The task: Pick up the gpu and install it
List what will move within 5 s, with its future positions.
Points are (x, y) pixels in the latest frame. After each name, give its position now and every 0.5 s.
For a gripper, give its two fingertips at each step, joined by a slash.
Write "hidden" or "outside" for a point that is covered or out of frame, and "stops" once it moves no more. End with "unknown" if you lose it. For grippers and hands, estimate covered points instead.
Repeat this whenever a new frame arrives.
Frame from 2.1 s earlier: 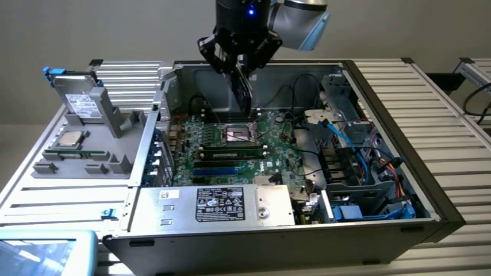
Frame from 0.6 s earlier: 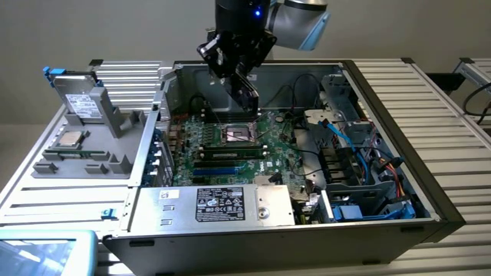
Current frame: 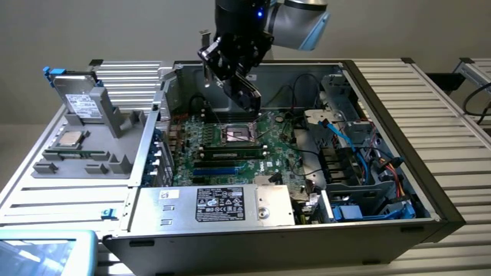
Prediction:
graphics card with black cooler: (236, 87) (235, 87) (233, 87) (231, 87) (230, 89) (229, 90) (228, 91) (227, 93) (226, 94) stops
gripper: (238, 87)/(230, 91) (237, 88)/(229, 92) (236, 88)/(229, 93) (235, 89)/(229, 94) (234, 92)/(229, 97) (234, 94)/(229, 99) (234, 95)/(229, 100) (234, 96)/(230, 101) (233, 96)/(231, 102) (233, 97)/(232, 103) (235, 98)/(235, 104)

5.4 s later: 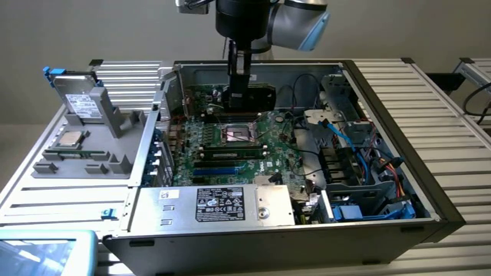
graphics card with black cooler: (229, 99) (227, 100) (225, 101) (223, 102) (221, 103) (219, 105) (217, 106) (216, 108) (215, 111) (215, 114) (214, 117)
gripper: (236, 99)/(236, 105) (236, 99)/(236, 105) (233, 101)/(233, 107) (229, 102)/(229, 108) (228, 103)/(228, 110) (225, 105)/(225, 111) (225, 106)/(225, 112) (223, 107)/(223, 113) (223, 109)/(223, 115) (223, 113)/(223, 119) (223, 116)/(222, 123)

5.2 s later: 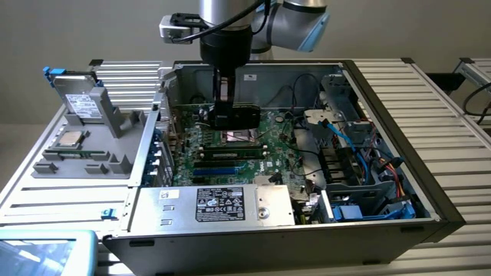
graphics card with black cooler: (214, 118) (214, 124) (214, 130) (214, 136) (213, 141) (213, 144) (213, 146) (213, 148) (212, 149) stops
gripper: (222, 117)/(222, 124) (220, 123)/(220, 130) (221, 129)/(221, 136) (221, 135)/(221, 142) (221, 140)/(221, 147) (221, 143)/(221, 150) (221, 145)/(221, 153) (220, 146)/(220, 154) (219, 148)/(219, 155) (219, 150)/(219, 158) (219, 152)/(219, 160)

